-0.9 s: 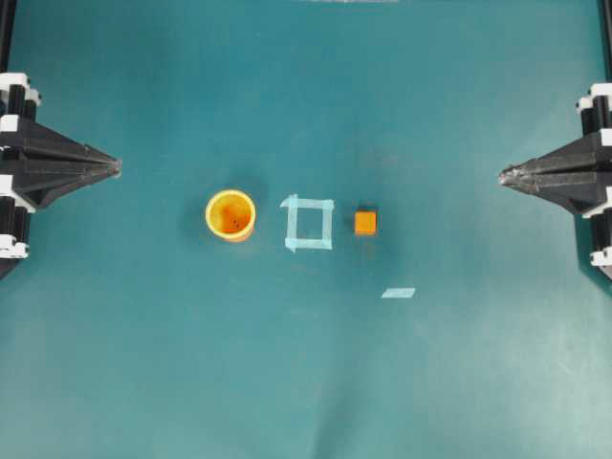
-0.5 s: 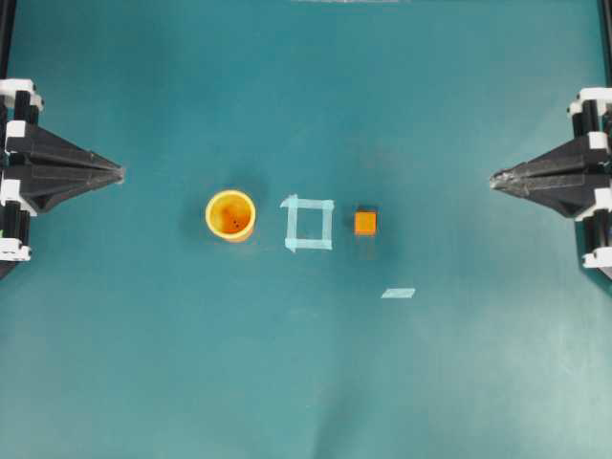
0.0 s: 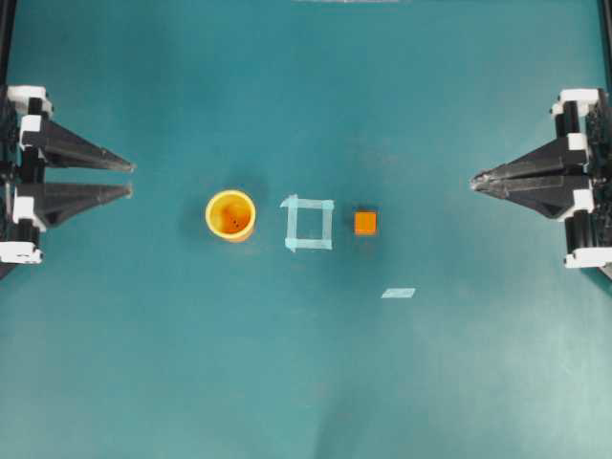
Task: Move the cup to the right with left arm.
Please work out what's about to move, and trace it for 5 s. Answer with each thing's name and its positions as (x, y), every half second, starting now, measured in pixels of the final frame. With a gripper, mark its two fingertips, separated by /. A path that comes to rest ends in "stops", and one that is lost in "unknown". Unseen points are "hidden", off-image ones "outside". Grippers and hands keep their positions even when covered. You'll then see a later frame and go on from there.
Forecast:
orange cup: (230, 216) (230, 216) (230, 216) (230, 216) (234, 218) (238, 219) (245, 218) (248, 218) (261, 215) (304, 208) (363, 204)
robot's left gripper: (125, 160)/(122, 197) (154, 158)/(149, 224) (185, 164)/(184, 231) (192, 187)/(190, 249) (203, 199)/(200, 258) (232, 200)/(229, 259) (256, 194)/(254, 253) (259, 198)/(258, 248) (267, 195)/(267, 244) (314, 187)/(314, 238) (369, 183)/(370, 235)

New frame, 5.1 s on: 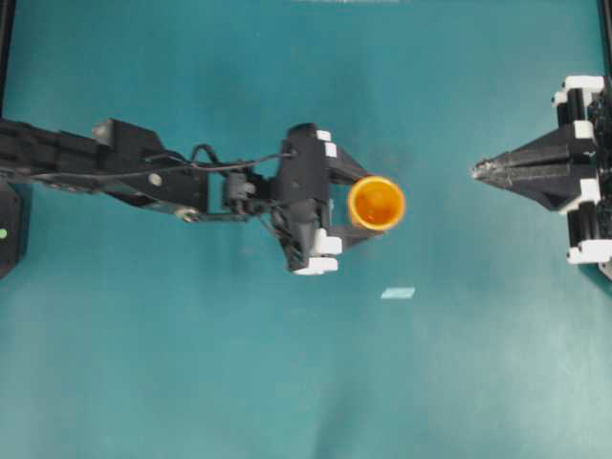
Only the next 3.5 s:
orange cup: (376, 204) (440, 207) (481, 217) (509, 219) (522, 218) stops
robot's left gripper: (384, 183)/(385, 235) (452, 187)/(453, 239) (492, 196)/(493, 249) (521, 199)/(523, 252) (536, 201)/(538, 254) stops
robot's right gripper: (488, 181)/(486, 157) (493, 179)/(491, 155) (498, 177)/(496, 153) (503, 175)/(501, 150) stops

